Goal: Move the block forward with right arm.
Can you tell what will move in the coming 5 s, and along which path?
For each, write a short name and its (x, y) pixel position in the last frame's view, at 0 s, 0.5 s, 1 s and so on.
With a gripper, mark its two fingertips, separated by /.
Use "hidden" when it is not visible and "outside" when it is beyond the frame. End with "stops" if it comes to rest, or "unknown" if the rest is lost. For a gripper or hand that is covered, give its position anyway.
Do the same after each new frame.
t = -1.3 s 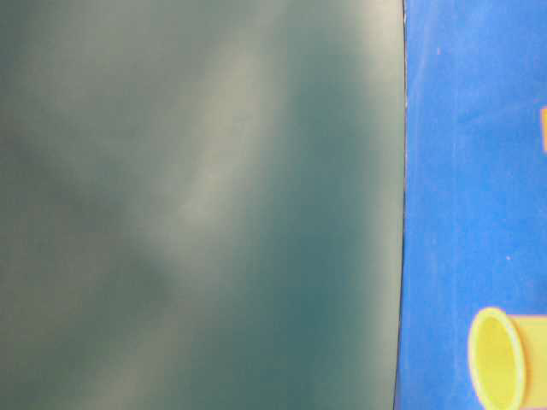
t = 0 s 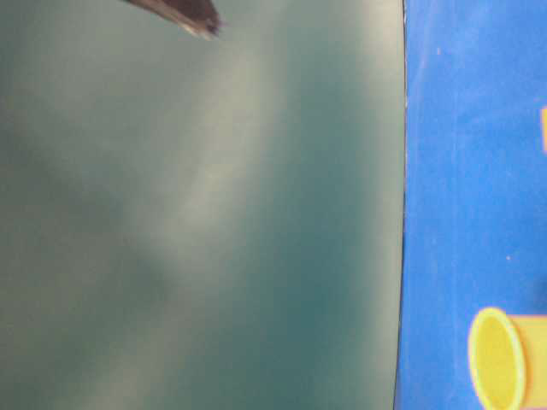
orange block: (545, 130) (545, 130) (545, 130) (545, 130) (545, 130) (545, 130) (545, 130) (545, 130) (493, 118) (389, 99) (293, 82)
black robot gripper: (219, 30)/(208, 36) (276, 60)/(262, 67) (333, 90)/(316, 99) (399, 106)/(377, 121) (493, 123)/(461, 140) (545, 124)/(525, 138) (545, 119)/(545, 131) (545, 116)/(545, 129) (505, 106)/(488, 120) (411, 91)/(377, 106) (313, 73)/(281, 91)

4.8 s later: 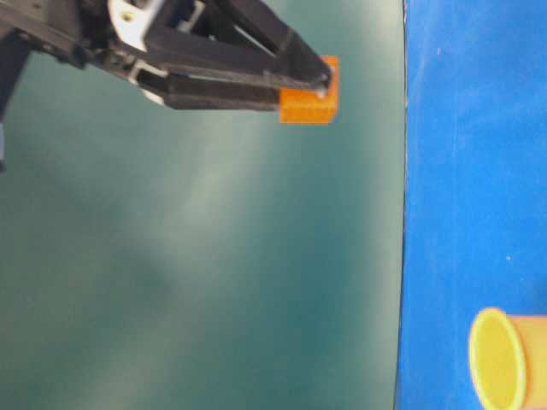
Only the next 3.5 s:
orange block: (309, 90) (263, 66) (222, 17) hidden hidden hidden hidden hidden
black robot gripper: (327, 83)/(297, 97) (284, 53)/(248, 79) (247, 10)/(200, 20) outside outside outside outside outside

